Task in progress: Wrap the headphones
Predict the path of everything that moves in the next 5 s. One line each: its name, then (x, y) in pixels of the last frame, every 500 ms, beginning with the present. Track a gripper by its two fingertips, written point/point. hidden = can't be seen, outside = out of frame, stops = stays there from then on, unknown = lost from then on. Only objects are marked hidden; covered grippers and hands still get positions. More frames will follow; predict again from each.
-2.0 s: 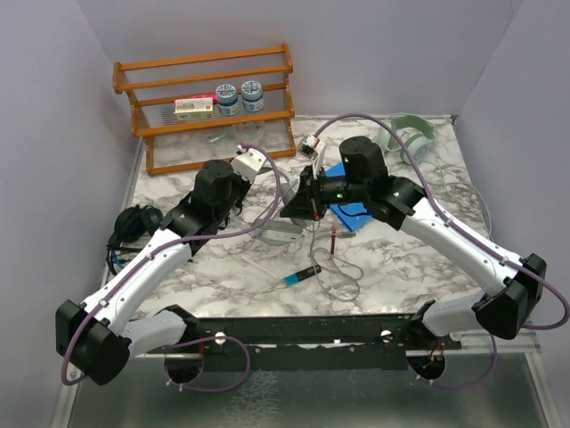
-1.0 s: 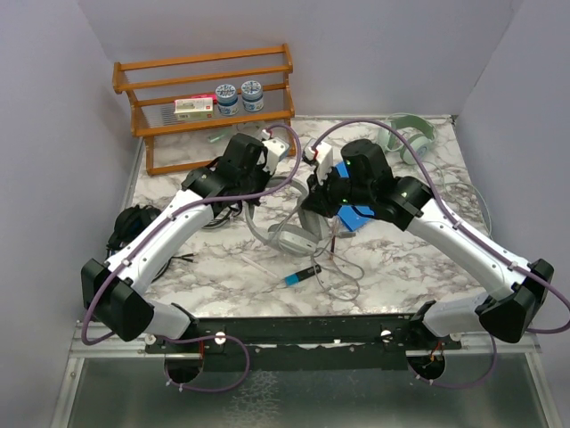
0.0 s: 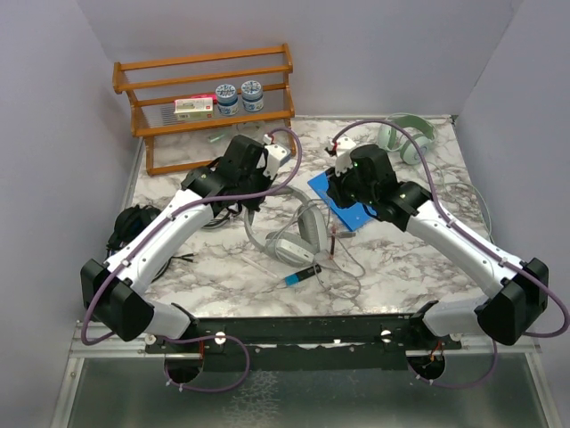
grey-white headphones with cable: (288, 226) (297, 223) (308, 212) (305, 175) (307, 160) (309, 146) (308, 129) (301, 100) (299, 100) (297, 99) (294, 96)
red pen: (333, 242) (333, 242) (333, 242) (325, 242) (325, 242) (324, 242) (324, 242) (324, 242) (323, 240) (323, 240) (319, 261)
robot's left gripper: (262, 198)/(265, 200) (271, 196)/(274, 198) (279, 192)/(282, 192) (273, 168)/(276, 168) (277, 167)/(280, 167) (280, 164)/(283, 164) (277, 136)/(279, 134) (270, 119)/(273, 117) (266, 119)/(269, 117) (264, 117)/(266, 114) (260, 115)/(263, 113)
robot's right gripper: (327, 193)/(332, 190) (323, 206)/(337, 199) (360, 194)/(387, 194) (351, 213)/(375, 206) (333, 195)/(349, 184) (328, 184)/(329, 183) (324, 220)/(324, 219) (304, 257)/(306, 250) (318, 189)/(342, 179) (302, 181)/(318, 174) (284, 224)/(285, 223)

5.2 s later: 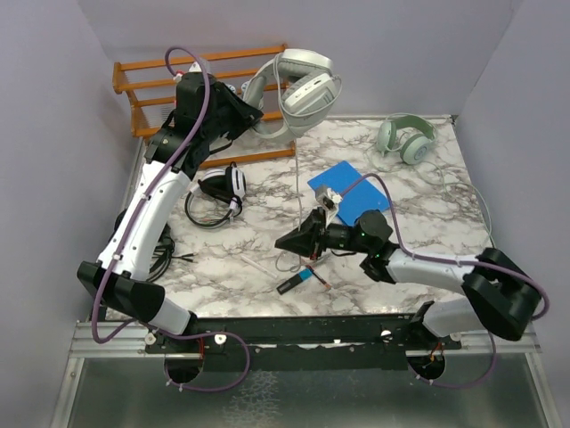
grey-white headphones with cable: (292, 95) (288, 124) (283, 153) (278, 191) (277, 213) (280, 223) (299, 221) (316, 168) (310, 134) (287, 112) (259, 110)
robot's left gripper: (257, 114)/(259, 112) (244, 127)/(246, 125) (245, 145)/(248, 145) (249, 158)/(252, 160) (256, 173)/(258, 176) (264, 180)/(266, 183) (275, 181)/(278, 183) (282, 155)/(285, 156) (273, 130)/(276, 130) (238, 102)/(240, 100) (194, 104)/(196, 101)
robot's right gripper: (276, 241)/(276, 241) (270, 225)/(270, 225) (285, 198)/(286, 198) (307, 198)/(308, 198) (324, 187)/(325, 187) (328, 186)/(332, 184) (318, 188)/(326, 182) (310, 202)/(318, 191) (310, 227)/(312, 219) (315, 234)/(315, 234) (312, 240)/(312, 239)

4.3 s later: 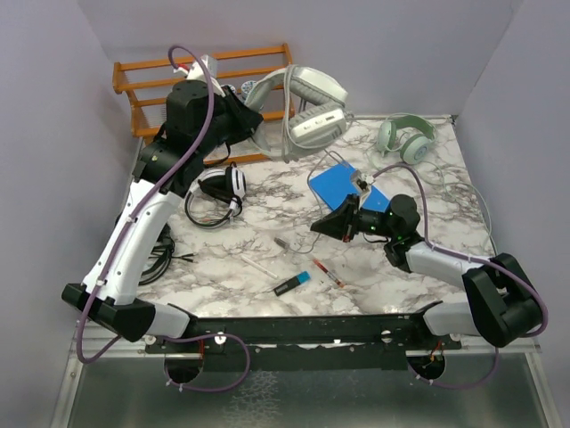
grey-white headphones with cable: (297, 113) (270, 111) (242, 108) (253, 163) (268, 206) (283, 218) (293, 190) (298, 163) (299, 159) (297, 148) (290, 153)
robot's left gripper: (256, 116)/(259, 115) (217, 103)/(220, 101) (183, 112)/(186, 110) (208, 148)/(211, 149) (246, 173)/(248, 175) (259, 192)/(262, 193) (263, 163)/(266, 164) (267, 150)/(270, 151) (269, 147)/(271, 147) (264, 139)/(267, 138) (248, 149)/(251, 149)
robot's right gripper: (312, 226)/(312, 226) (308, 245)/(308, 245) (320, 214)/(320, 213) (336, 154)/(337, 153) (341, 139)/(342, 138) (337, 183)/(345, 180) (322, 196)/(341, 184) (302, 205)/(319, 182) (296, 184)/(297, 183) (311, 188)/(311, 188) (348, 166)/(348, 166)

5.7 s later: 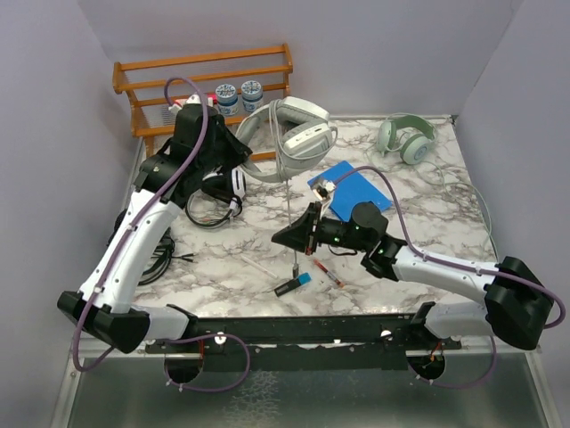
grey-white headphones with cable: (288, 139) (281, 163) (292, 184) (294, 204) (293, 217) (296, 221) (305, 216) (314, 206) stops
robot's left gripper: (246, 151)/(248, 149) (238, 181)/(241, 179) (252, 185)/(254, 184) (255, 192)/(258, 192) (257, 203)/(260, 204) (262, 208)/(265, 209) (271, 205)/(274, 205) (276, 200)/(279, 200) stops
robot's right gripper: (272, 238)/(272, 238) (272, 236)/(273, 235) (280, 206)/(281, 206) (288, 221)/(289, 220) (297, 216)/(299, 214) (311, 214)/(313, 211) (349, 228)/(364, 221) (337, 253)/(360, 244) (328, 257)/(345, 253) (322, 249)/(335, 246) (319, 254)/(324, 253)

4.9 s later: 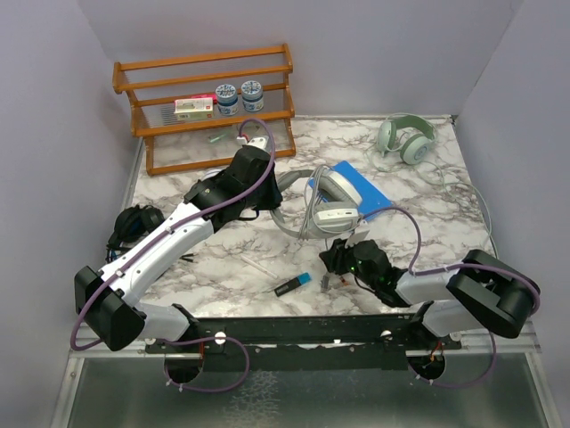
grey-white headphones with cable: (316, 202) (317, 202) (317, 201) (317, 201) (317, 201) (318, 200) (309, 191) (291, 171) (283, 173) (284, 199) (290, 222)
robot's left gripper: (279, 198)/(282, 198) (279, 197)/(283, 197) (279, 197)/(283, 197) (279, 197)/(283, 197) (279, 197)/(283, 197) (279, 197)/(282, 197) (277, 195)/(280, 194) (251, 177)/(253, 176) (241, 184)/(244, 182) (236, 200)/(239, 199) (246, 212)/(249, 212)
robot's right gripper: (320, 254)/(327, 251) (318, 251)/(319, 250) (317, 260)/(321, 258) (319, 259)/(324, 257) (322, 265)/(329, 263) (314, 257)/(324, 256) (323, 254)/(324, 253) (314, 266)/(315, 266) (297, 262)/(298, 262) (288, 248)/(288, 248) (303, 225)/(304, 224)

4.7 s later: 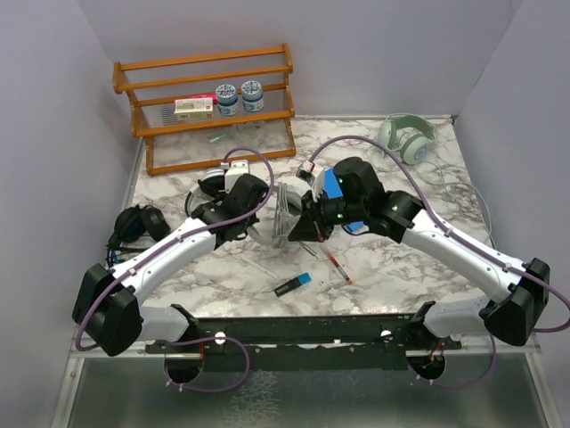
grey-white headphones with cable: (286, 215) (294, 229) (301, 242) (306, 245) (308, 249) (309, 251) (308, 249) (307, 246) (307, 243) (306, 241) (303, 233)
robot's left gripper: (243, 211)/(246, 211) (256, 216)/(259, 216) (271, 224)/(274, 225) (280, 230)/(283, 231) (281, 233)/(283, 234) (281, 233)/(283, 234) (278, 231)/(281, 232) (278, 229)/(280, 230) (277, 228)/(280, 229) (276, 227)/(279, 228) (271, 220)/(274, 221)
robot's right gripper: (291, 236)/(291, 236) (304, 224)/(304, 224) (311, 230)/(311, 230) (317, 235)/(318, 234) (321, 229)/(326, 225) (319, 225)/(335, 215) (322, 230)/(339, 236) (316, 226)/(327, 233) (314, 231)/(325, 238) (315, 231)/(317, 232) (317, 216)/(318, 216)

